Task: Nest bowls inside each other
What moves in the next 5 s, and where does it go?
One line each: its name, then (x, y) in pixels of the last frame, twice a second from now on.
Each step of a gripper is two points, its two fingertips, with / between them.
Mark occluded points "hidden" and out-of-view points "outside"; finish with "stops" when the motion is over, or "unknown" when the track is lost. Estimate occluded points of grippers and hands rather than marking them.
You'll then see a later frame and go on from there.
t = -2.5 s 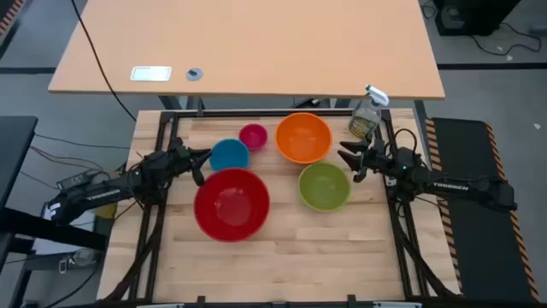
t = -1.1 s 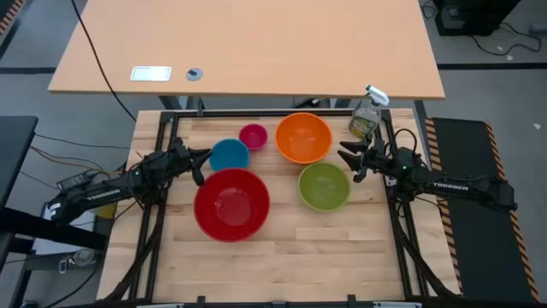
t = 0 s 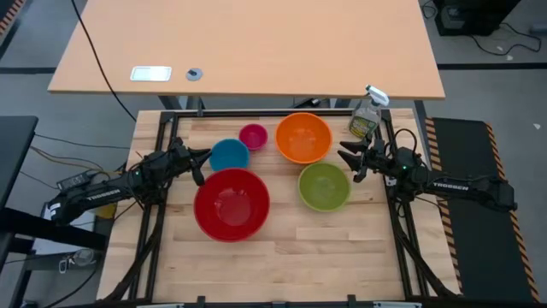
orange bowl: (303, 138) (303, 138) (303, 138) (303, 138) (303, 138) (303, 138) (303, 138) (301, 139) (299, 139) (285, 143) (263, 159)
robot's left gripper: (210, 151)/(212, 153) (206, 141)/(207, 142) (196, 132)/(196, 132) (200, 126)/(200, 126) (201, 130)/(207, 131) (201, 130)/(208, 131) (198, 126)/(206, 127) (199, 123)/(206, 124) (201, 126)/(208, 127) stops
robot's right gripper: (338, 150)/(340, 143) (342, 141)/(345, 135) (357, 123)/(356, 121) (332, 110)/(335, 108) (326, 116)/(334, 114) (328, 119)/(342, 117) (324, 133)/(334, 131) (324, 139)/(327, 139) (318, 135)/(319, 135) (302, 134)/(302, 134) (281, 144)/(281, 144)

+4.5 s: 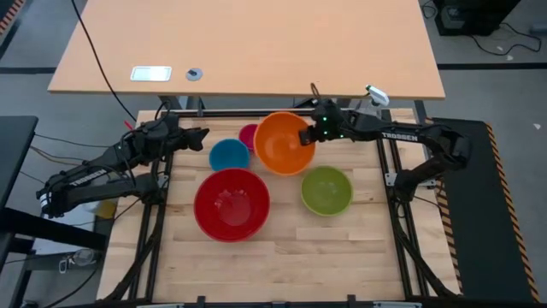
orange bowl: (285, 143) (263, 159) (249, 180) (234, 201) (232, 207) stops
green bowl: (327, 191) (327, 191) (327, 191) (327, 191) (327, 191) (327, 191) (327, 191) (329, 191) (329, 196) (328, 204) (328, 203)
robot's left gripper: (201, 129)/(208, 130) (203, 129)/(209, 130) (206, 132)/(212, 134) (206, 132)/(213, 135) (205, 138)/(212, 140) (210, 144)/(218, 146) stops
robot's right gripper: (302, 134)/(302, 134) (281, 144)/(281, 144) (255, 171)/(255, 171) (242, 177)/(242, 177) (239, 181)/(243, 174) (278, 160)/(283, 150) (313, 160)/(318, 151) (322, 165)/(327, 156) (324, 168)/(328, 160) (320, 172)/(323, 164) (327, 185)/(328, 172)

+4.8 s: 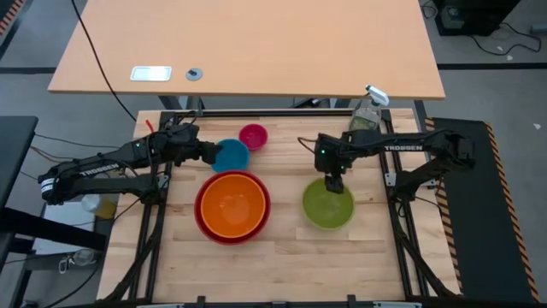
green bowl: (328, 204) (328, 203) (328, 203) (315, 197) (277, 187) (254, 193) (235, 203) stops
robot's left gripper: (214, 144)/(222, 147) (214, 144)/(222, 147) (214, 144)/(222, 147) (215, 146)/(222, 149) (220, 137)/(225, 140) (214, 131)/(218, 135) (207, 139)/(213, 141) (205, 141)/(212, 144) (206, 141)/(212, 144) (205, 141)/(212, 144) (211, 145)/(218, 147)
robot's right gripper: (324, 185)/(325, 175) (327, 187)/(327, 171) (328, 185)/(329, 177) (323, 179)/(323, 179) (290, 162)/(290, 162) (240, 169)/(240, 169) (238, 182)/(238, 181) (234, 181)/(236, 171) (233, 165)/(236, 155) (238, 162)/(241, 152) (256, 142)/(261, 133)

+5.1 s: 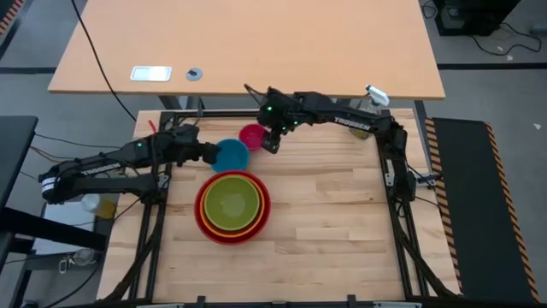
blue bowl: (229, 157) (229, 157) (229, 157) (229, 157) (229, 157) (229, 157) (229, 155) (227, 146) (227, 159) (228, 187) (228, 208)
robot's left gripper: (212, 146)/(220, 148) (215, 145)/(223, 146) (213, 140)/(222, 142) (214, 144)/(223, 145) (212, 145)/(222, 147) (212, 156)/(220, 159) (219, 156)/(219, 156) (216, 138)/(216, 138) (218, 147)/(218, 147) (217, 177)/(217, 177) (224, 191)/(224, 191)
robot's right gripper: (263, 138)/(267, 129) (273, 150)/(278, 141) (283, 155)/(288, 147) (283, 168)/(289, 161) (282, 171)/(287, 163) (277, 168)/(282, 160) (277, 168)/(283, 160) (279, 164)/(285, 157) (284, 158)/(290, 151) (288, 150)/(294, 142) (285, 151)/(290, 144)

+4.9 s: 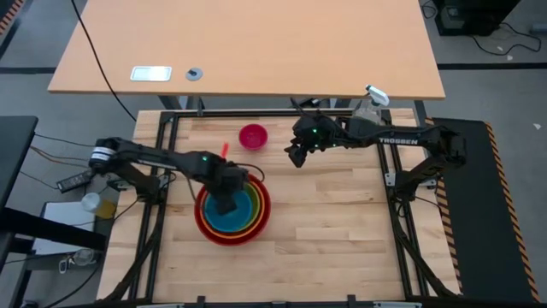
robot's left gripper: (224, 190)/(224, 190) (224, 184)/(227, 190) (224, 171)/(230, 185) (214, 173)/(219, 186) (214, 167)/(220, 180) (208, 158)/(215, 166) (205, 148)/(212, 153) stops
robot's right gripper: (285, 150)/(290, 142) (283, 153)/(288, 146) (273, 145)/(279, 139) (264, 142)/(269, 136) (267, 143)/(272, 137) (269, 137)/(275, 132) (261, 133)/(268, 129) (262, 128)/(270, 123) (263, 134)/(270, 129) (268, 135)/(272, 133) (271, 135)/(271, 135)

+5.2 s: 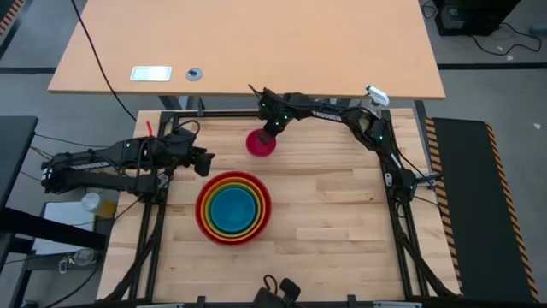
blue bowl: (232, 210) (232, 210) (235, 207) (238, 204) (240, 202) stops
small pink bowl: (261, 143) (250, 142) (247, 161) (244, 181) (242, 200) stops
robot's left gripper: (206, 150)/(213, 154) (209, 144)/(215, 148) (203, 138)/(209, 142) (203, 138)/(209, 142) (203, 138)/(209, 142) (204, 139)/(209, 143) (206, 140)/(211, 144) (206, 140)/(212, 144) (204, 134)/(208, 140) (201, 137)/(201, 140) (207, 146)/(207, 148)
robot's right gripper: (267, 135)/(267, 135) (254, 133)/(254, 133) (239, 165)/(239, 164) (244, 181)/(244, 180) (244, 189)/(245, 183) (247, 169)/(249, 161) (251, 190)/(249, 182) (251, 168)/(252, 160) (268, 150)/(270, 144) (314, 140)/(316, 138) (331, 148)/(332, 146)

